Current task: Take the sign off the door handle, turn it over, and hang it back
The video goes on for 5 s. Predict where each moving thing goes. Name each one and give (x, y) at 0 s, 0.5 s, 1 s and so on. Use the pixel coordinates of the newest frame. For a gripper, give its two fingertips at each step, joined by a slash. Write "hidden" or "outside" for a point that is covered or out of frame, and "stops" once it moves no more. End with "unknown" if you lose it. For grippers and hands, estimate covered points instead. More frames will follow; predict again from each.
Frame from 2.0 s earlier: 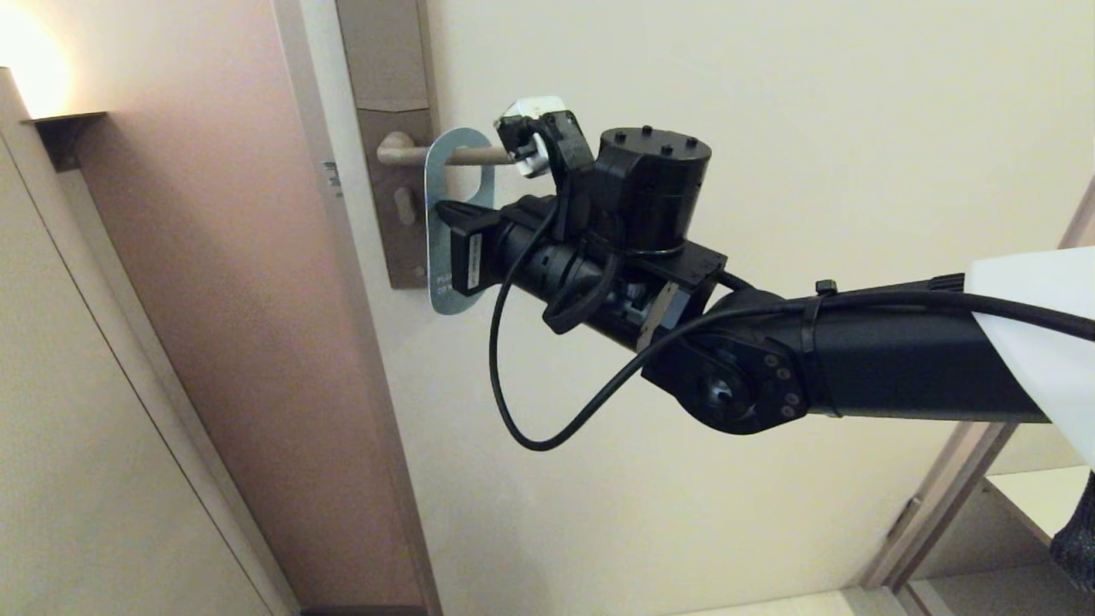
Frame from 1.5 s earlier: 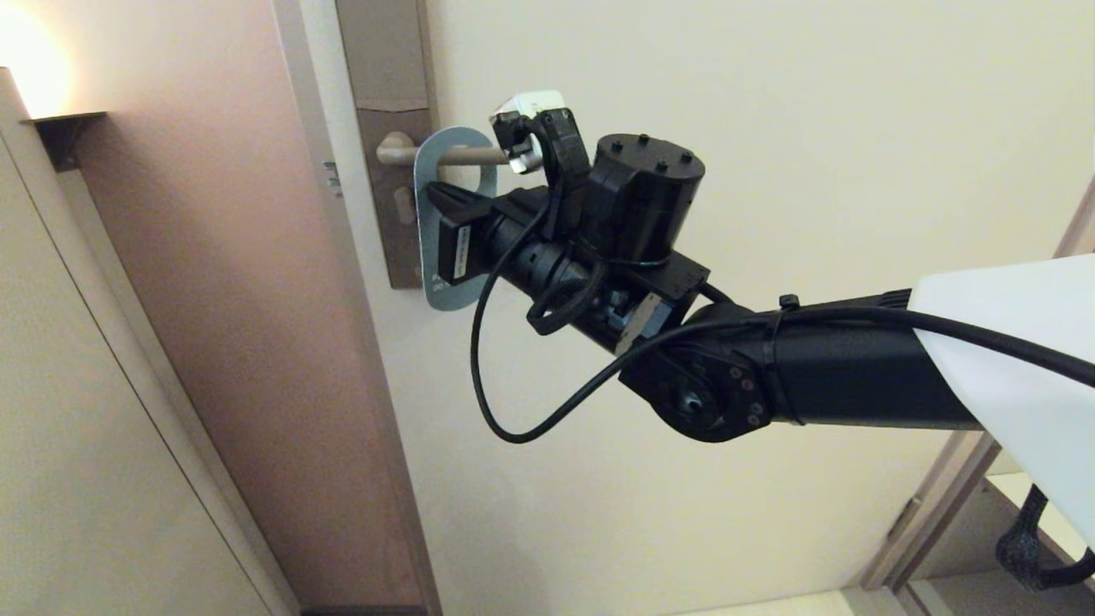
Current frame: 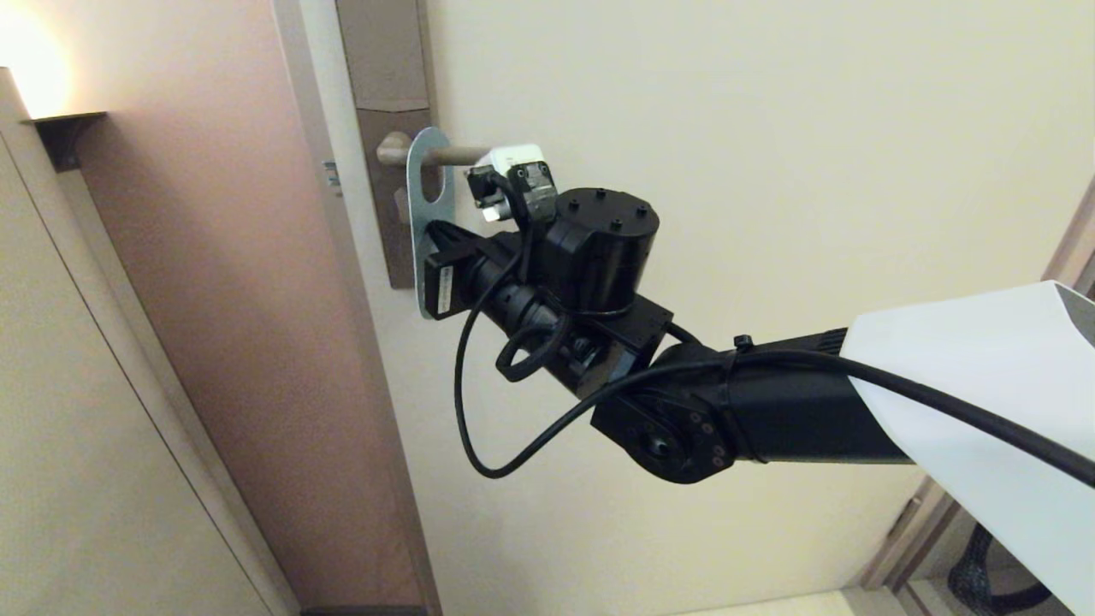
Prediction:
robot's right gripper: (433, 220)/(435, 219) (422, 209)/(424, 209) (412, 233)/(414, 232) (429, 216)/(430, 215) (434, 214)/(436, 214) (432, 224)/(434, 224) (404, 211)/(406, 211) (366, 206)/(369, 206) (371, 223)/(373, 222) (369, 197)/(372, 197) (452, 167)/(455, 166)

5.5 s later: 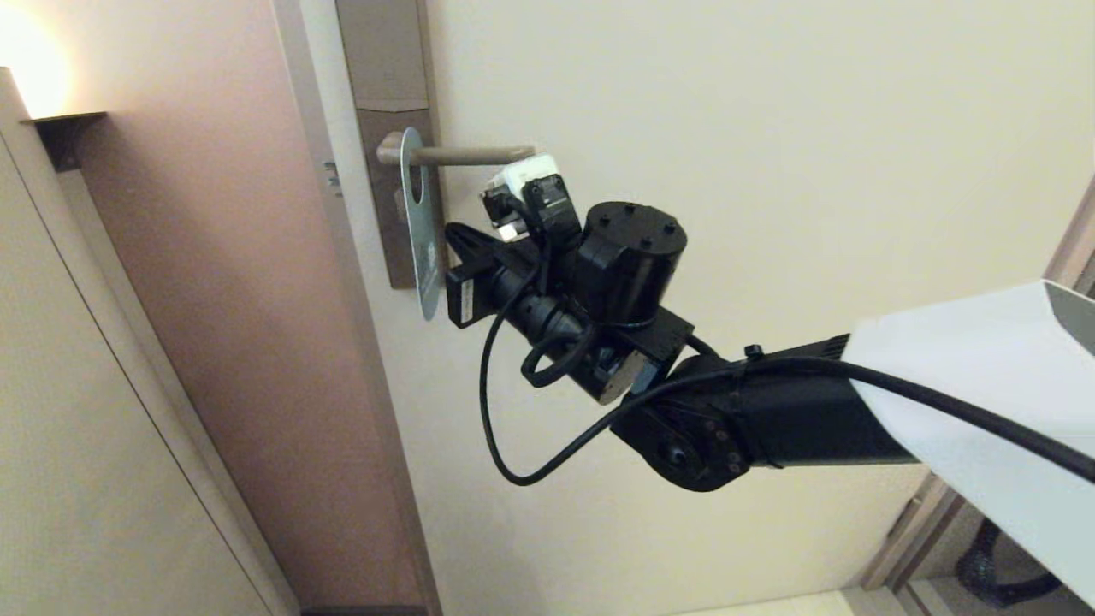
blue do-not-disturb sign: (419, 222) (421, 222) (416, 221) (406, 217) stops
robot's right gripper: (450, 222)/(452, 221) (437, 249)/(439, 249) (421, 251)/(423, 250) (383, 260)/(385, 259) (377, 246)/(379, 245) (385, 257)/(387, 257) (387, 233)/(389, 233) (406, 234)/(408, 234) (439, 237)/(441, 237) (447, 237)/(448, 236) (462, 215)/(464, 215)

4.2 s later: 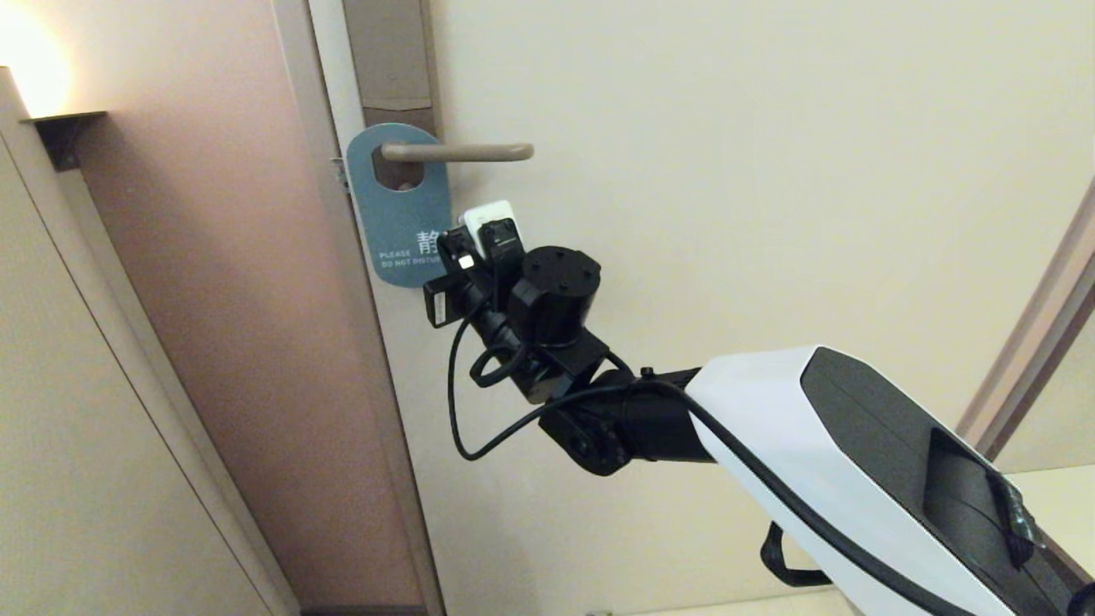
robot's right gripper: (441, 235)/(443, 234) (451, 237)/(453, 236) (479, 194)/(481, 194) (624, 235)/(626, 234) (847, 249)/(849, 249) (1015, 294)/(1018, 294) outside outside outside outside outside

